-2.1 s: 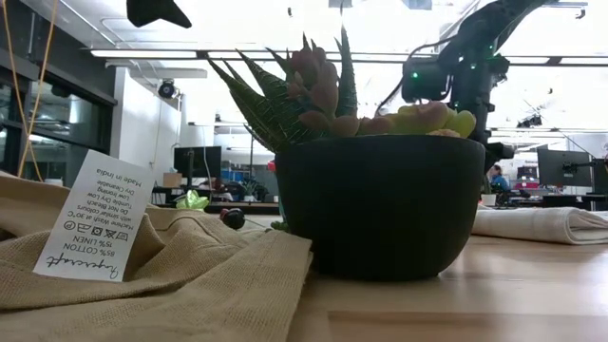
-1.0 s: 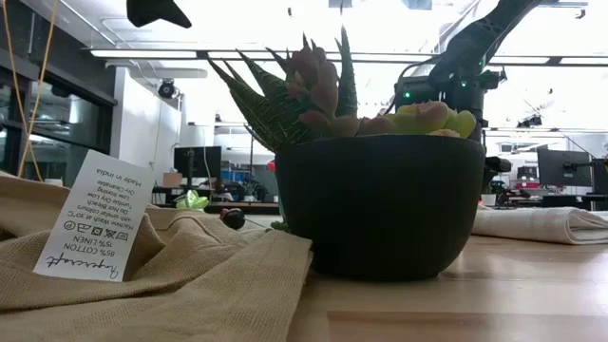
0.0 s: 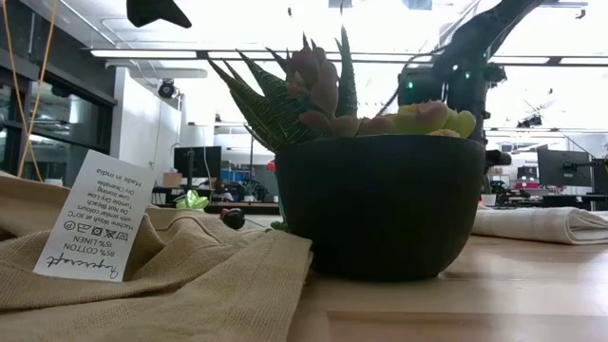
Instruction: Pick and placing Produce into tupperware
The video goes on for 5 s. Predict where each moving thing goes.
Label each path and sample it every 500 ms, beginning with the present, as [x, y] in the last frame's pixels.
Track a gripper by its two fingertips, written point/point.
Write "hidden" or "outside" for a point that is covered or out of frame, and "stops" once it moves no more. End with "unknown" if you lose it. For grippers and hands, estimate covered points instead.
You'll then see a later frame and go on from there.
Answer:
small red fruit: hidden hidden hidden [369, 47] [347, 48] hidden hidden hidden hidden hidden hidden
robot's right gripper: [448, 199]/[458, 202] [413, 123]/[421, 130] [396, 79]/[402, 88] [363, 32]/[367, 46] [336, 47]/[341, 59] [325, 75]/[330, 83] [323, 116]/[330, 121] [322, 155]/[331, 158] [322, 171]/[331, 174] stops

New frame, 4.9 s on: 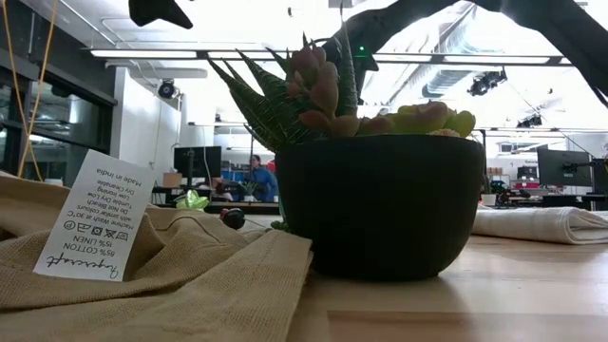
robot's left gripper: [190, 27]/[193, 2] [190, 27]/[193, 2] [190, 27]/[193, 2] [190, 27]/[192, 1] [193, 24]/outside [210, 25]/outside [177, 44]/[183, 0] [137, 70]/[137, 39] [152, 77]/[148, 52] [153, 76]/[143, 51] [149, 78]/[136, 54]
robot's right gripper: [320, 170]/[331, 174] [316, 159]/[327, 163] [322, 75]/[330, 82] [377, 39]/[383, 48] [464, 56]/[472, 72] [502, 25]/[501, 49] [568, 29]/[558, 57] outside/[605, 72] outside outside outside

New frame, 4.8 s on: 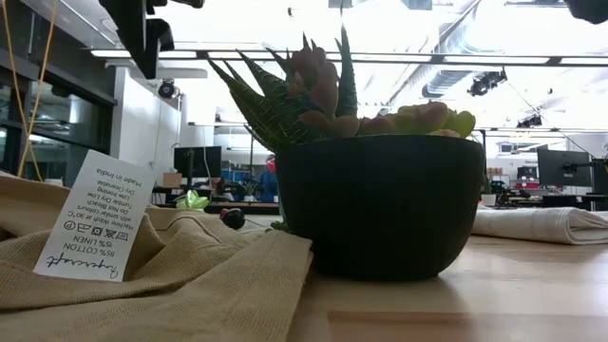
robot's left gripper: [150, 77]/[137, 53] [144, 76]/[141, 50] [143, 62]/[159, 29] [138, 63]/[157, 32] stops
robot's right gripper: outside outside outside outside outside outside outside outside outside outside [530, 42]/[513, 57]

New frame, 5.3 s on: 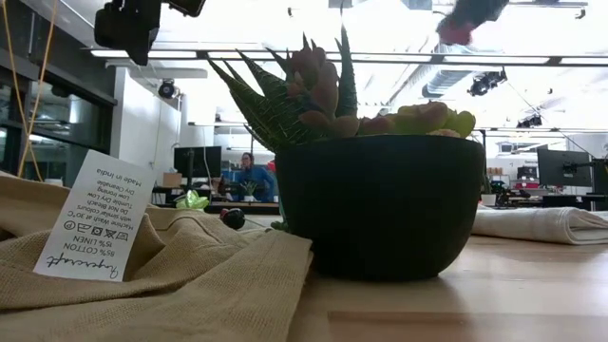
red pepper: [455, 32] [382, 26] [348, 44] hidden hidden hidden hidden hidden hidden hidden hidden
robot's left gripper: [141, 63]/[149, 29] [126, 70]/[119, 38] [163, 62]/[153, 27] [221, 34]/[228, 6] [195, 30]/[202, 9] [180, 61]/[187, 46] [173, 73]/[180, 58] stops
robot's right gripper: [453, 30]/[449, 43] [372, 24]/[380, 36] [338, 43]/[347, 54] [327, 92]/[335, 101] [322, 111]/[331, 120] [314, 137]/[324, 144] [311, 142]/[319, 147] [317, 171]/[325, 175] [320, 178]/[328, 181] [319, 177]/[330, 181] [316, 130]/[325, 134]

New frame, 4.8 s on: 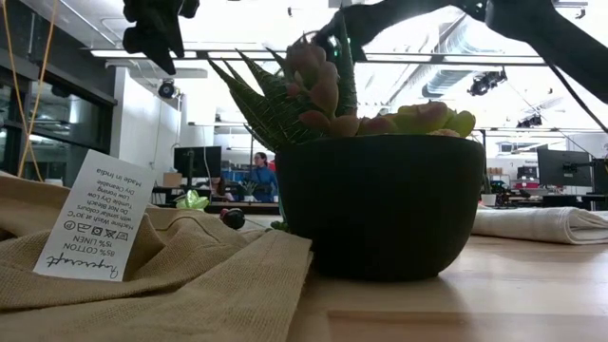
robot's left gripper: [173, 74]/[180, 58] [168, 75]/[175, 60] [164, 76]/[170, 61] [161, 76]/[167, 61] [161, 76]/[166, 61] [162, 76]/[168, 61] [173, 75]/[178, 62] [177, 74]/[179, 62] [177, 74]/[178, 63] [177, 75]/[177, 66] [176, 76]/[176, 68]
robot's right gripper: [309, 155]/[319, 160] [324, 108]/[331, 113] [343, 78]/[349, 83] [356, 83]/[363, 88] [404, 120]/[419, 125] [409, 132]/[426, 137] [396, 159]/[414, 163] [395, 177]/[413, 180] [398, 182]/[415, 184] [403, 191]/[418, 193] [402, 199]/[417, 202]

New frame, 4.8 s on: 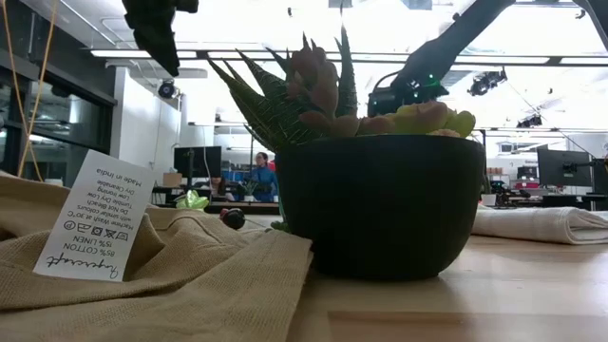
robot's right gripper: [403, 197]/[419, 199] [401, 201]/[417, 204] [397, 210]/[412, 213] [402, 211]/[417, 214] [403, 211]/[416, 213] [403, 217]/[416, 219] [403, 217]/[417, 219] [406, 218]/[415, 219] [405, 217]/[408, 218] [398, 199]/[401, 200] [362, 163]/[364, 165]

